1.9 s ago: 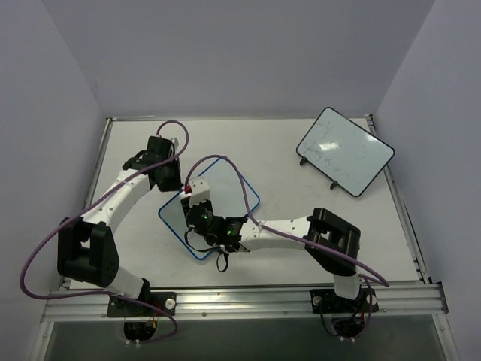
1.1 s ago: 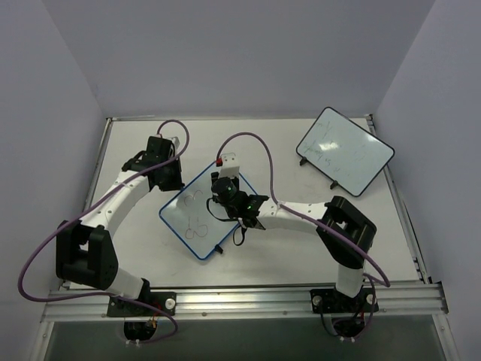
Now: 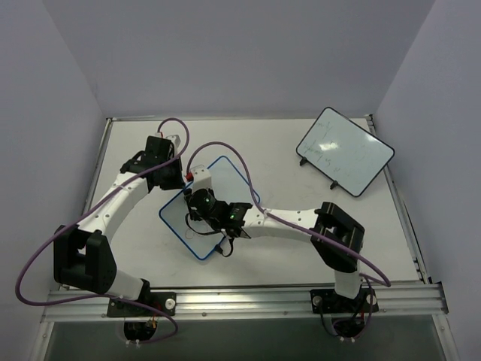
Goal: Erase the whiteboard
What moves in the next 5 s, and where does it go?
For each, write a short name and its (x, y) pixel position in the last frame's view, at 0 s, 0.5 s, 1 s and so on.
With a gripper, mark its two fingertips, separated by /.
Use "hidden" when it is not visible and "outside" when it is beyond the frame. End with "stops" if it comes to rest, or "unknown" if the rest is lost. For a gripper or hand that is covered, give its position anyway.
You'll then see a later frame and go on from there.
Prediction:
robot's right gripper: (190, 204)/(194, 202) (207, 195)/(212, 194) (197, 204)/(202, 201) (184, 210)/(189, 207) (185, 208)/(190, 205) (193, 199)/(198, 198) (195, 199)/(200, 198) (185, 227)/(190, 225) (201, 226)/(205, 225) (209, 221)/(214, 220) (190, 234)/(195, 232)

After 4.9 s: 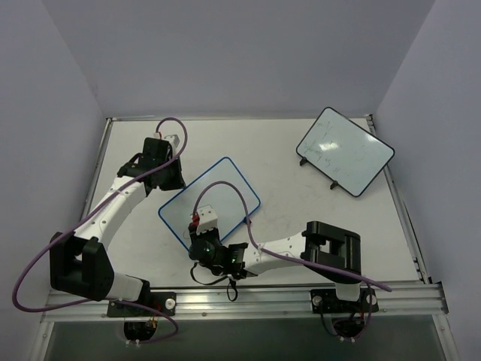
robot's right gripper: (194, 232)/(199, 230) (184, 234)/(189, 232) (177, 231)/(181, 228) (174, 221)/(179, 218) (172, 215)/(177, 213) (174, 222)/(179, 220) (178, 236)/(183, 233) (187, 241)/(192, 239) (207, 221)/(212, 220) (231, 208)/(236, 208) (259, 205)/(263, 205)

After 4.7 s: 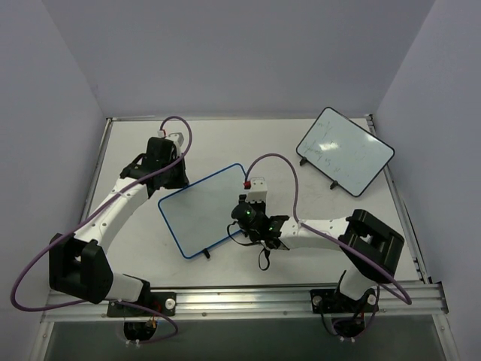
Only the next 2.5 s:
robot's left gripper: (189, 183)/(189, 183) (188, 183)/(188, 183) (184, 173)/(185, 173) (179, 171)/(179, 171) (173, 169)/(174, 169) (165, 167)/(166, 167)
robot's right gripper: (244, 208)/(249, 207) (274, 197)/(279, 197) (290, 197)/(295, 199) (285, 202)/(298, 207) (280, 187)/(304, 195) (283, 152)/(309, 158)

